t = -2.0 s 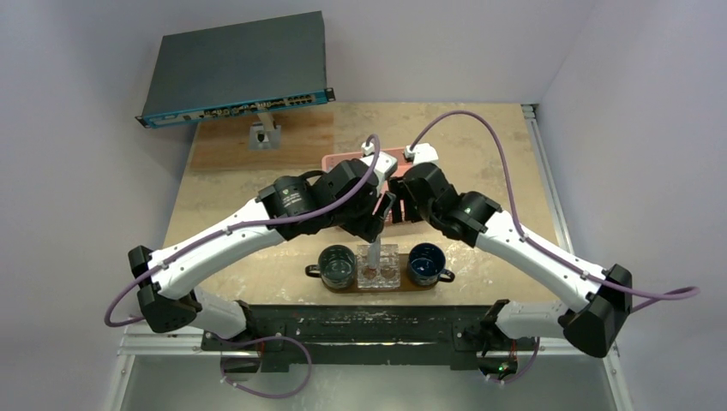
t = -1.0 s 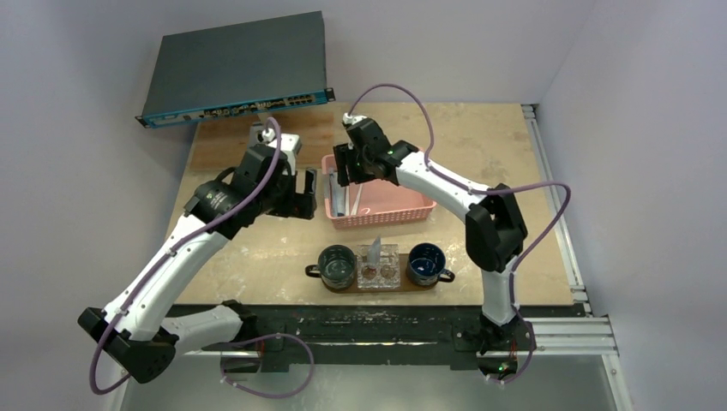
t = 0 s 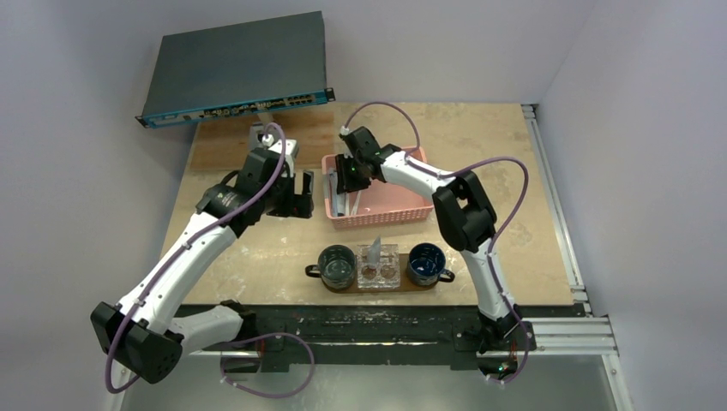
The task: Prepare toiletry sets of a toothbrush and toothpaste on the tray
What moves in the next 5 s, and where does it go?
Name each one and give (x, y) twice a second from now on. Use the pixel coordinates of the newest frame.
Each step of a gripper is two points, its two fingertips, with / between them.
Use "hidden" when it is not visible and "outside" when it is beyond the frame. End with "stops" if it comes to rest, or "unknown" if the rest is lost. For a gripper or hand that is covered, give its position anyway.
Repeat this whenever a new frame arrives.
white toothpaste tube with black cap: (340, 194) (340, 194) (340, 193) (344, 192) (354, 186) (360, 170) (366, 152) (364, 151) (359, 154) (355, 162) (348, 178)
robot's left gripper: (277, 202)/(312, 206) (277, 202)/(312, 206) (278, 203)/(312, 207) (279, 203)/(312, 207) (282, 204)/(315, 208) (290, 205)/(322, 209) (308, 198)/(338, 203) (330, 180)/(356, 184) (346, 182)/(366, 186) (360, 189)/(362, 189) (351, 205)/(355, 207)
robot's right gripper: (339, 191)/(348, 190) (335, 191)/(344, 190) (337, 192)/(342, 191) (345, 191)/(345, 191) (360, 184)/(360, 184) (367, 168)/(368, 168) (374, 147)/(374, 147) (369, 152)/(370, 152) (364, 155)/(364, 155) (362, 161)/(362, 161) (365, 169)/(377, 166)

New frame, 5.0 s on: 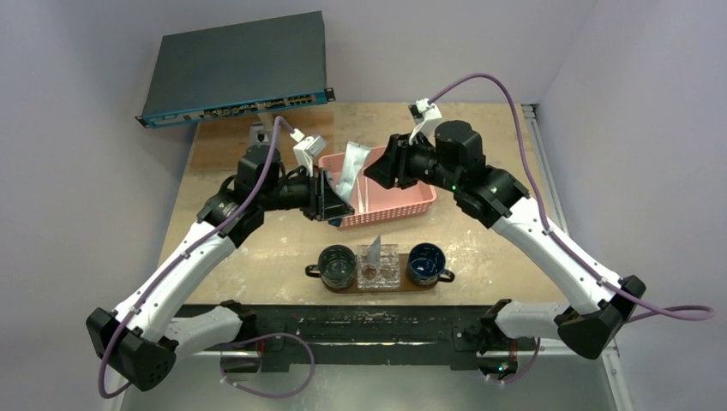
white toothpaste tube with black cap: (348, 179) (344, 208) (345, 225) (349, 234) (351, 241) (351, 242) (351, 244) (349, 246) (350, 249) (357, 250) (373, 247)
robot's left gripper: (350, 207)/(354, 209) (339, 238)/(342, 241) (338, 259)/(339, 263) (341, 268)/(342, 272) (340, 269)/(342, 273) (341, 270)/(342, 275) (340, 262)/(345, 275) (349, 256)/(351, 264) (350, 255)/(352, 266) (336, 236)/(347, 254) (314, 219)/(338, 241)
robot's right gripper: (366, 170)/(378, 167) (369, 201)/(384, 186) (361, 222)/(367, 206) (362, 230)/(363, 220) (363, 234)/(363, 229) (362, 231)/(362, 231) (363, 232)/(363, 232) (360, 234)/(360, 234) (359, 235)/(359, 235) (368, 238)/(368, 238) (385, 238)/(385, 237)

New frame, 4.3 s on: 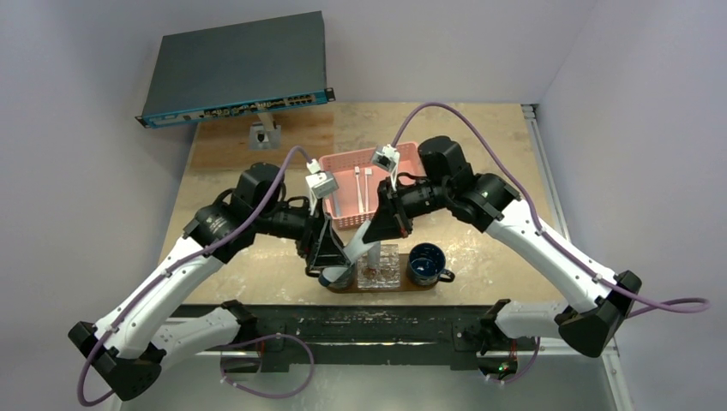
white toothpaste tube with black cap: (352, 251) (368, 248) (384, 245) (395, 241) (390, 240) (387, 242) (385, 247) stops
robot's left gripper: (343, 245)/(350, 261) (319, 222)/(341, 244) (309, 220)/(334, 241) (306, 225)/(332, 244) stops
robot's right gripper: (363, 238)/(364, 238) (379, 237)/(379, 236) (400, 238)/(400, 238) (401, 228)/(402, 228) (395, 225)/(395, 224) (391, 227)/(392, 227) (389, 233)/(389, 232) (384, 238)/(385, 238) (384, 239)/(385, 238) (385, 239)/(385, 238) (381, 239)/(392, 232)

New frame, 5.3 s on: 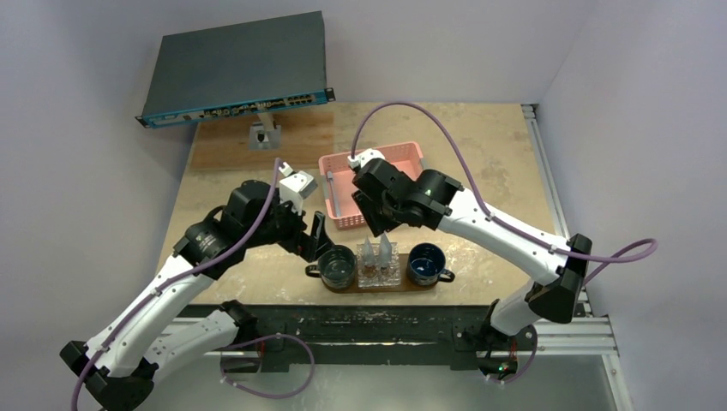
white toothbrush: hidden hidden (367, 190) (367, 190) (367, 190) (373, 190) (378, 192) (382, 193) (387, 194) (390, 197) (380, 219)
robot's left gripper: (306, 226)/(333, 245) (304, 224)/(332, 242) (301, 222)/(330, 239) (299, 220)/(328, 237) (298, 219)/(328, 237) (298, 219)/(328, 236) (298, 219)/(328, 236) (300, 219)/(329, 235) (312, 210)/(339, 227) stops
robot's right gripper: (374, 223)/(390, 213) (369, 183)/(386, 175) (366, 175)/(381, 171) (363, 176)/(374, 173) (365, 182)/(373, 180) (369, 181)/(369, 181) (373, 173)/(374, 173) (382, 145)/(382, 145) (392, 140)/(392, 140) (381, 180)/(382, 180) (368, 207)/(368, 206)

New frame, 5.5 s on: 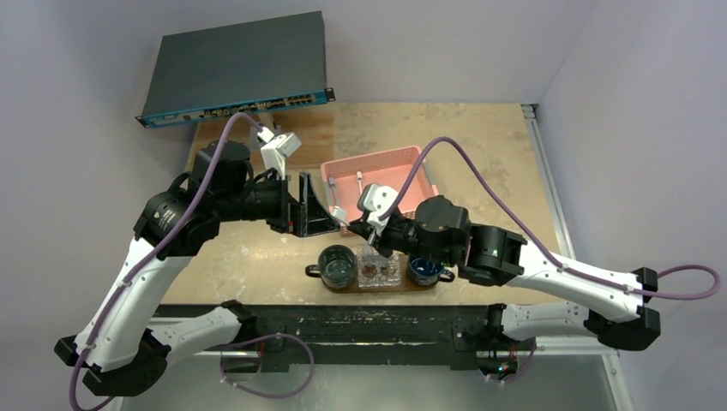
white toothbrush: (363, 235) (362, 240) (361, 243) hidden hidden (346, 251) (336, 262) (332, 257) (340, 260) (350, 264) (358, 267)
robot's left gripper: (316, 219)/(339, 225) (318, 222)/(337, 226) (322, 225)/(334, 228) (326, 228)/(330, 229) (324, 228)/(328, 229) (318, 238)/(322, 240) (317, 251)/(321, 254) (316, 249)/(321, 252) (330, 253)/(336, 257) (342, 258)/(347, 262) (350, 259)/(355, 262)
robot's right gripper: (349, 224)/(349, 223) (338, 231)/(338, 231) (332, 234)/(332, 233) (332, 232)/(332, 232) (332, 234)/(335, 227) (354, 204)/(369, 187) (404, 139)/(426, 133) (410, 133)/(430, 131) (407, 134)/(427, 133) (406, 142)/(426, 140) (406, 145)/(425, 144)

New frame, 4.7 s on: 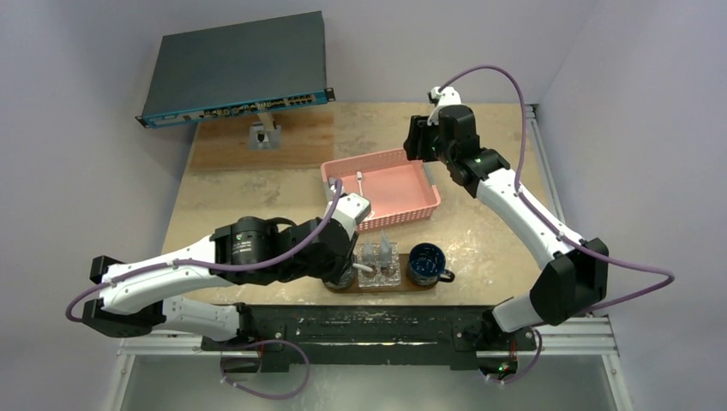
white toothbrush: (354, 266) (361, 267) hidden hidden hidden hidden hidden hidden hidden hidden (367, 276)
robot's left gripper: (345, 258)/(351, 262) (351, 258)/(357, 262) (358, 261)/(364, 265) (362, 264)/(367, 267) (364, 267)/(369, 271) (362, 271)/(367, 274) (362, 272)/(368, 275) (363, 272)/(368, 276) (358, 270)/(370, 278) (353, 256)/(373, 271) (330, 224)/(354, 239)
robot's right gripper: (406, 144)/(425, 143) (407, 145)/(426, 143) (407, 146)/(426, 144) (407, 149)/(426, 147) (406, 152)/(427, 150) (405, 152)/(425, 150) (404, 154)/(425, 152) (404, 154)/(425, 152) (403, 155)/(427, 152) (398, 149)/(422, 146) (381, 161)/(403, 157)

